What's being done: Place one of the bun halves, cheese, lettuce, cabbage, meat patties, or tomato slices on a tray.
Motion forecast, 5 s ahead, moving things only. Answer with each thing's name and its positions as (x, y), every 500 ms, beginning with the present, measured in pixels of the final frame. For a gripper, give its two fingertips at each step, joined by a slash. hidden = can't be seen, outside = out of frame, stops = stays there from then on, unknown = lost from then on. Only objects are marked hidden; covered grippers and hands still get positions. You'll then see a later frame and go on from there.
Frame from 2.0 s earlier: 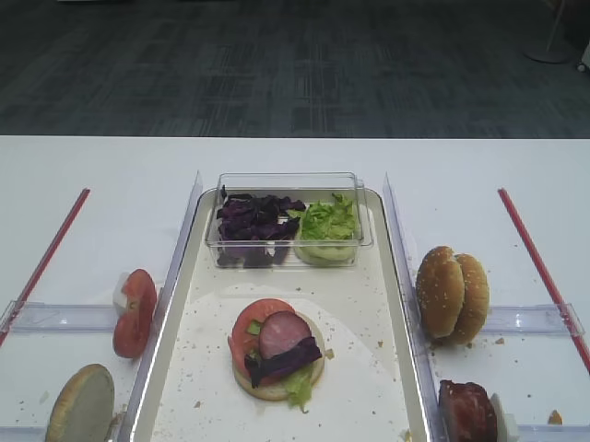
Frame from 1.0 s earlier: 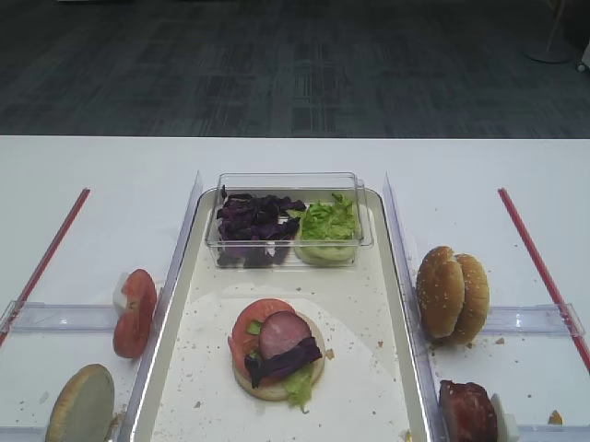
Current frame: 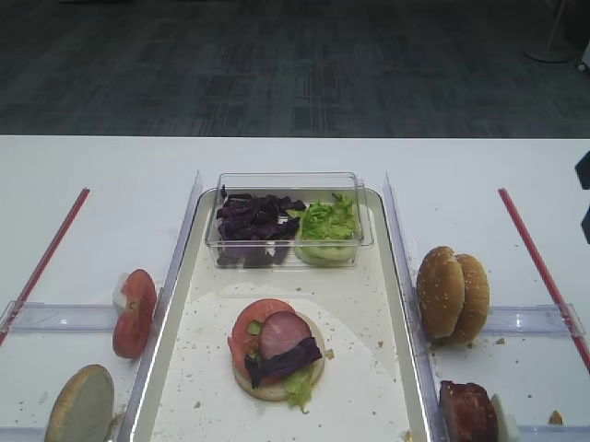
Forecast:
robot's right gripper: outside (548, 249)/outside (542, 252)/outside (500, 245)/(550, 244) (436, 250)/(481, 249) (418, 256)/(464, 254) (414, 272)/(458, 270) (419, 278)/(460, 276) (421, 279)/(460, 276) (428, 277)/(467, 273) (425, 275)/(464, 271)

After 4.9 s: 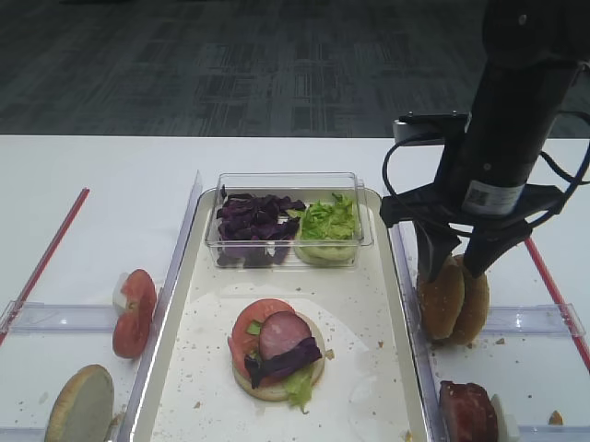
sesame top bun half: (441, 295) (439, 295) (438, 295) (437, 295) (437, 295) (437, 293) (436, 290) (436, 286) (435, 269) (434, 252) (435, 246)
robot's right gripper: (426, 276)/(465, 272) (420, 277)/(458, 273) (413, 286)/(450, 282) (414, 295)/(445, 292) (420, 294)/(440, 292) (424, 293)/(438, 292) (422, 293)/(436, 292) (423, 288)/(438, 287) (422, 275)/(437, 274) (422, 257)/(437, 256) (420, 241)/(435, 240)

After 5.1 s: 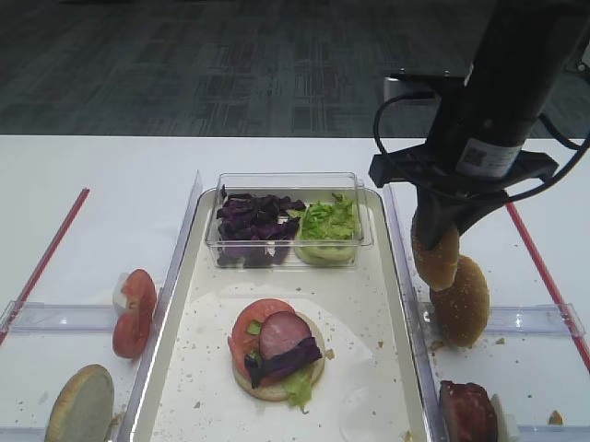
sesame top bun half: (435, 246) (406, 241) (367, 266) (325, 302) (294, 304) (289, 315) (295, 314) (285, 309) (280, 307) stops
robot's right gripper: (420, 241)/(435, 240) (395, 241)/(409, 240) (359, 212)/(373, 213) (307, 280)/(318, 283) (289, 300)/(298, 301) (278, 313)/(285, 317) (299, 308)/(305, 313) (285, 308)/(291, 312) (280, 309)/(286, 314) stops

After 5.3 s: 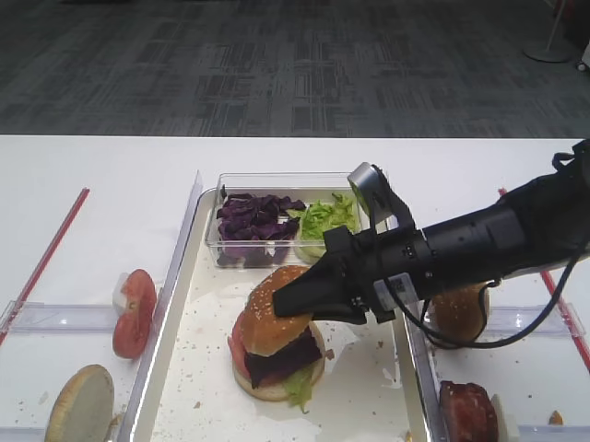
sesame top bun half: (278, 311) (270, 323) (262, 335) (279, 330) (284, 327) (284, 328) (286, 330) (287, 331) (289, 331) stops
robot's right gripper: (278, 302)/(284, 307) (260, 331)/(266, 335) (258, 328)/(264, 332) (283, 321)/(289, 326) (283, 319)/(288, 324) (281, 318)/(290, 325) (279, 316)/(292, 327) (275, 312)/(294, 328) (273, 307)/(295, 325) (271, 306)/(296, 326) (268, 303)/(297, 325)

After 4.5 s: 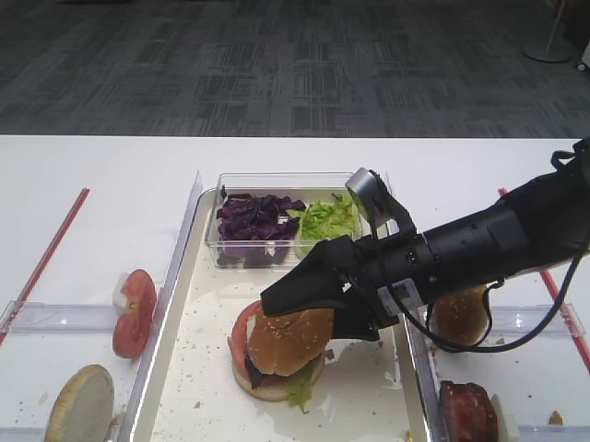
robot's right gripper: (271, 306)/(296, 326) (268, 303)/(297, 325) (268, 304)/(297, 325) (270, 307)/(300, 328) (274, 306)/(305, 326) (274, 304)/(305, 323) (277, 308)/(310, 325) (280, 306)/(314, 323) (284, 307)/(320, 321) (290, 302)/(327, 312) (290, 296)/(328, 305)

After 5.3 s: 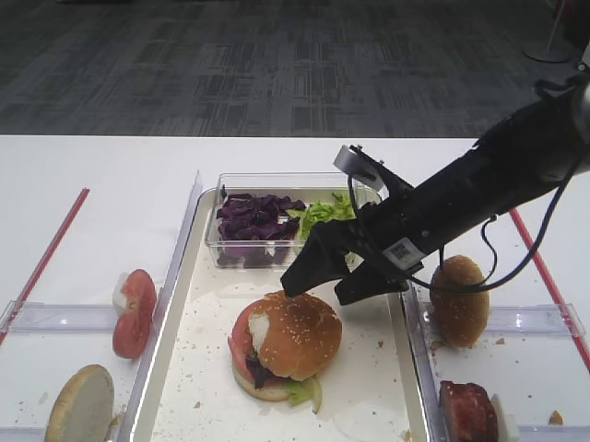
robot's right gripper: (293, 286)/(331, 293) (318, 263)/(360, 264) (366, 229)/(415, 222) (408, 196)/(458, 177) (403, 194)/(453, 177) (453, 180)/(508, 168) (524, 167)/(583, 163) (528, 163)/(587, 163) (547, 167)/outside outside outside

